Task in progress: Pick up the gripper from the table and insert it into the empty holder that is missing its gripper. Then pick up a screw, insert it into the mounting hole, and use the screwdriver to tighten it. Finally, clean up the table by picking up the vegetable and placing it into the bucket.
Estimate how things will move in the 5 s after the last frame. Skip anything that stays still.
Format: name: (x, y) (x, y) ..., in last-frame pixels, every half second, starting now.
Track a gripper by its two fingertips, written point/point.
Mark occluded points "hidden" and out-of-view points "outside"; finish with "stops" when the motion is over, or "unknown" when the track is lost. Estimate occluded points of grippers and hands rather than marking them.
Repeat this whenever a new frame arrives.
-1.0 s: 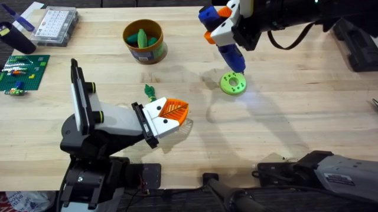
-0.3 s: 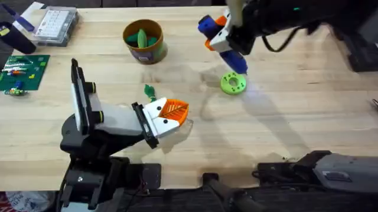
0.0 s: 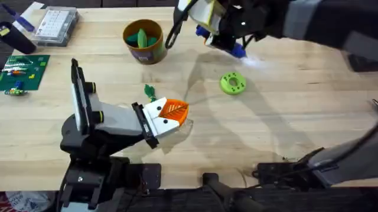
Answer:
blue electric screwdriver: (221, 42) (230, 35) (229, 31) stops
left gripper: (188, 104)/(188, 105) (188, 104)/(188, 105) (188, 104)/(188, 105) (188, 104)/(188, 105) (188, 104)/(188, 105) (188, 104)/(188, 105) (188, 104)/(188, 105) (188, 104)/(188, 105) (185, 101)/(187, 103) (172, 86)/(179, 91) (158, 75)/(171, 82)
right gripper: (206, 44)/(215, 27) (220, 39)/(224, 25) (221, 36)/(224, 23) (216, 45)/(222, 14) (225, 42)/(235, 9) (238, 35)/(250, 6) (250, 25)/(269, 0) (248, 25)/(267, 0) (251, 29)/(275, 6) (266, 36)/(300, 24) (276, 45)/(313, 41)

